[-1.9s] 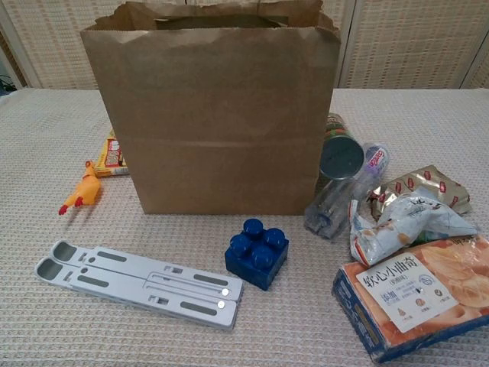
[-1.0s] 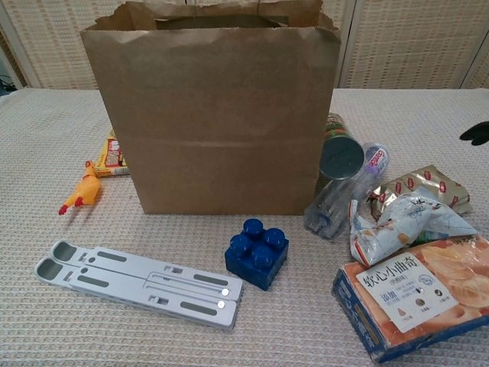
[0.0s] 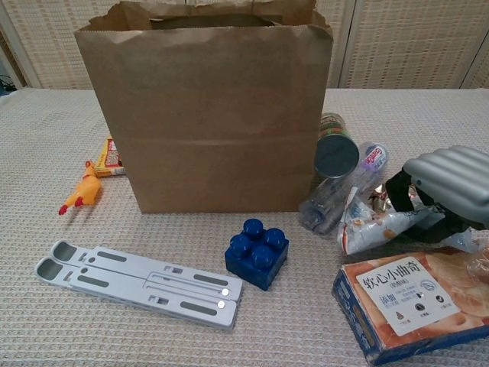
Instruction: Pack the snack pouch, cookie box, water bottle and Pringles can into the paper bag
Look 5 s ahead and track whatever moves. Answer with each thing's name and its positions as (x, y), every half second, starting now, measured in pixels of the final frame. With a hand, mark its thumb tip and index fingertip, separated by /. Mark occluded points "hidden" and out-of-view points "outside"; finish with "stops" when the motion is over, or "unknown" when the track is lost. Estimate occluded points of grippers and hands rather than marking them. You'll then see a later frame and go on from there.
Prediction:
white snack pouch: (399, 223) (419, 101) (484, 9) hidden hidden hidden hidden hidden hidden hidden hidden
gold foil snack packet: (419, 201) (419, 200) (419, 200) (419, 200) (419, 200) (419, 200) (419, 200) (419, 200) (421, 205) (445, 146) (423, 43)
five-fingered robot hand: (419, 238)/(400, 213) (422, 110)/(430, 80) outside outside (233, 32)/(223, 6) outside (487, 161)/(438, 96) (458, 222)/(406, 158) (438, 218)/(406, 178) (465, 153)/(444, 120) outside

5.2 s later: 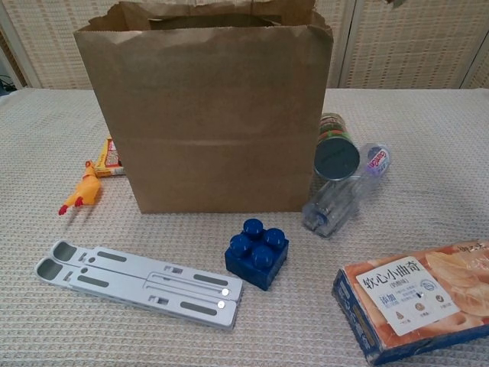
gold foil snack packet: (397, 2) (261, 7) hidden hidden hidden hidden hidden hidden hidden hidden hidden
orange and blue cookie box: (423, 299) (423, 299) (423, 299) (423, 299) (423, 299) (423, 299) (423, 299) (422, 298) (412, 269) (374, 138) (327, 9)
five-fingered robot hand: outside outside (280, 9)/(248, 0) (358, 52)/(314, 20) (479, 134)/(412, 52) (471, 256)/(380, 180) (487, 310)/(381, 223) (481, 334)/(374, 252) (444, 304)/(369, 226) (396, 209)/(348, 113) outside

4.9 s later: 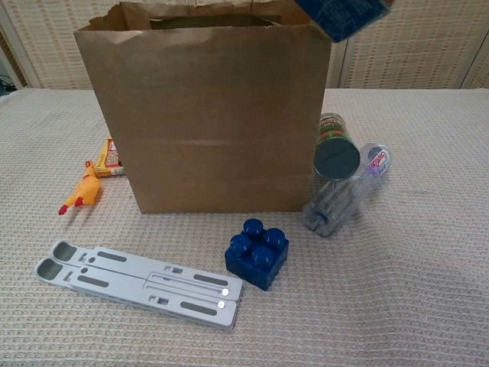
orange and blue cookie box: (342, 9) (264, 7) (248, 2) (252, 9) hidden hidden hidden hidden hidden hidden hidden
clear plastic water bottle: (347, 191) (347, 191) (347, 191) (347, 191) (347, 191) (347, 191) (347, 191) (347, 191) (347, 191) (348, 193) (365, 218)
green Pringles can: (335, 147) (335, 147) (335, 147) (335, 147) (335, 147) (335, 147) (335, 147) (335, 147) (335, 147) (335, 148) (330, 165)
five-fingered robot hand: outside outside outside (220, 5)/(222, 0) (252, 26)/(227, 0) (351, 56)/(312, 21) (448, 178)/(382, 113) (425, 200)/(366, 141) (408, 196)/(354, 142) (407, 203)/(355, 146) (479, 226)/(392, 171)

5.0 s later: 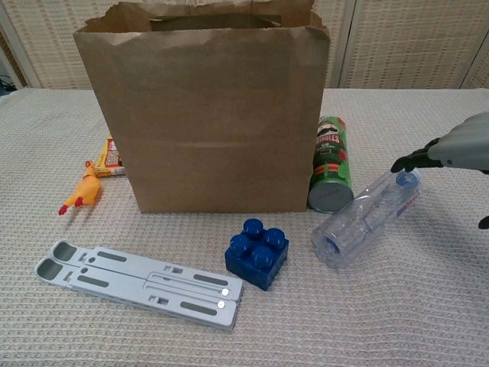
clear plastic water bottle: (365, 218) (365, 218) (372, 223) (388, 214) (408, 115) (423, 5) hidden (244, 13) (272, 18) (283, 21) (283, 21)
five-fingered robot hand: (479, 226)/(392, 171) (458, 214)/(375, 154) (421, 239)/(360, 193) (413, 235)/(384, 206) (422, 176)/(398, 144) outside outside (269, 29)/(259, 5) (355, 21)/(325, 1) (461, 106)/(396, 36) (387, 125)/(342, 116)

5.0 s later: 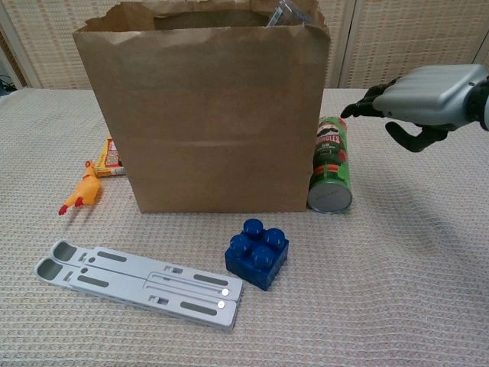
green Pringles can: (329, 165) (329, 165) (331, 167) (349, 178) (345, 180) (345, 180) (343, 177) (346, 170) (376, 141) (402, 27) hidden
five-fingered robot hand: (387, 125)/(342, 116) (351, 134)/(316, 125) (342, 146)/(314, 135) (393, 142)/(353, 137) (444, 149)/(373, 127) (437, 180)/(342, 146) (410, 196)/(320, 172) (392, 193)/(317, 170) (402, 183)/(336, 163) outside outside

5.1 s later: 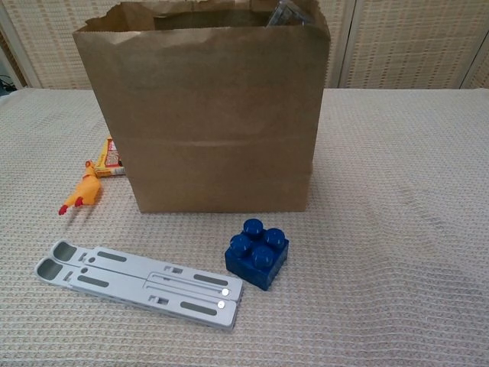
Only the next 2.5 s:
green Pringles can: hidden (273, 15) (241, 15) (254, 19) stops
five-fingered robot hand: outside (287, 23)/(214, 6) (268, 26)/(186, 1) outside outside outside

